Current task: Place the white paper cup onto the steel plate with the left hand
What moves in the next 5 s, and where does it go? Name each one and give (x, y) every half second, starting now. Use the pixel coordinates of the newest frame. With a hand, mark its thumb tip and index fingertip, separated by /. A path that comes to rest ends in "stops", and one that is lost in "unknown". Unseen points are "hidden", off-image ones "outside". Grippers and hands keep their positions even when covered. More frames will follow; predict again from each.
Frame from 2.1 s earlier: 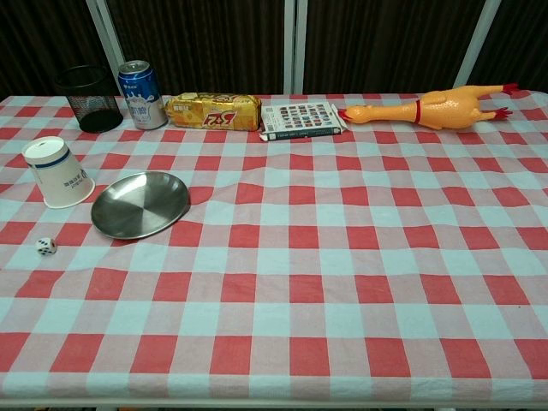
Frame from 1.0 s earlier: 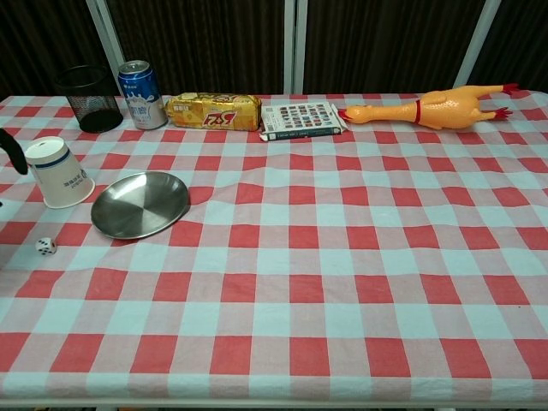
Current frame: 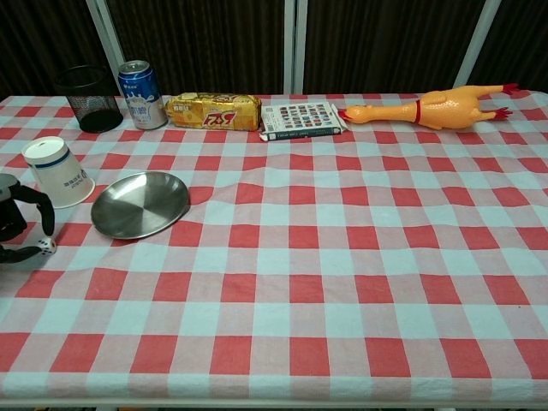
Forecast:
white die: (46, 247) (49, 245) (93, 198) (144, 202) (164, 212) (164, 212) (164, 212) (164, 212) (164, 212) hidden hidden
white paper cup: (58, 173) (58, 173) (58, 173) (58, 173) (58, 173) (58, 173) (58, 173) (66, 156) (134, 169) (145, 182) (142, 186)
left robot hand: (40, 249)/(49, 234) (45, 248)/(53, 238) (89, 202)/(97, 191) (116, 192)/(128, 166) (53, 170)/(59, 129) (33, 163)/(34, 122) (64, 170)/(67, 131) (73, 143)/(72, 116) (145, 163)/(152, 130) (157, 179)/(164, 146) (155, 183)/(161, 151)

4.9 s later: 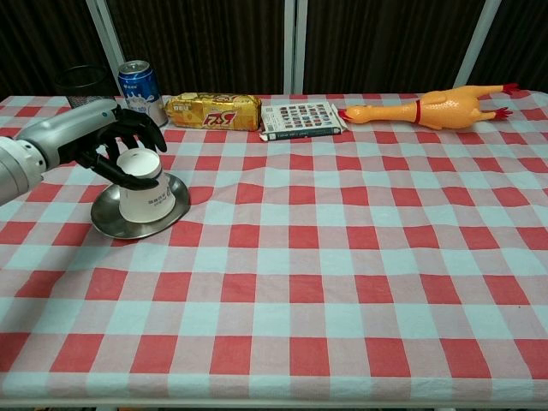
white paper cup: (145, 186) (134, 188) (122, 182) (135, 190) (130, 186) (135, 188) (137, 191) (129, 189) (118, 180) (126, 178) (100, 151)
round steel plate: (140, 205) (140, 206) (133, 203) (134, 204) (133, 203) (132, 202) (132, 203) (129, 201) (126, 200) (133, 205) (137, 209)
left robot hand: (158, 183)/(164, 151) (143, 181)/(147, 151) (132, 174)/(134, 145) (144, 184)/(149, 153) (141, 179)/(144, 149) (145, 181)/(150, 150) (147, 186)/(153, 154) (140, 183)/(144, 152) (129, 172)/(132, 143) (136, 169)/(139, 139) (111, 142)/(109, 109)

